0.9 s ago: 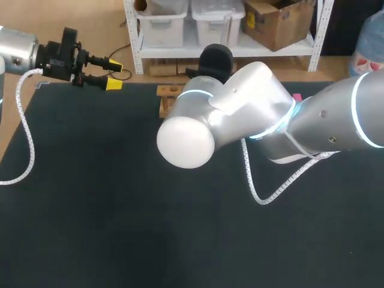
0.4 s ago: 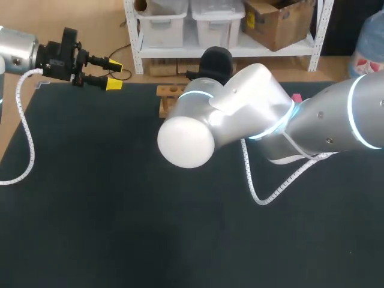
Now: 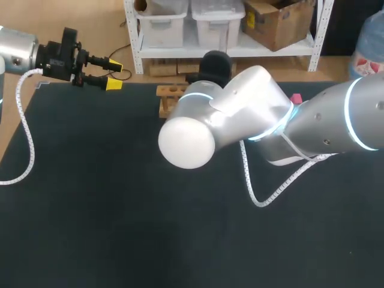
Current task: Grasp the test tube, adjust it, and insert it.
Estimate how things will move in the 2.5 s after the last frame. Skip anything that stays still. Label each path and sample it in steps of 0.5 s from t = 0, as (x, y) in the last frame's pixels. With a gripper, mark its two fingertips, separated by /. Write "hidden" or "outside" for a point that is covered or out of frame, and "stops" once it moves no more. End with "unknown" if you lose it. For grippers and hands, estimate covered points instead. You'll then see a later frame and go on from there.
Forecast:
clear glass test tube: (220, 61) (220, 68) (217, 74) (217, 76) (217, 78) (217, 79)
robot's right gripper: (218, 69)/(225, 70) (218, 76)/(225, 78) (214, 82)/(221, 83) (214, 83)/(221, 84) (209, 82)/(224, 85) (200, 75)/(232, 80)

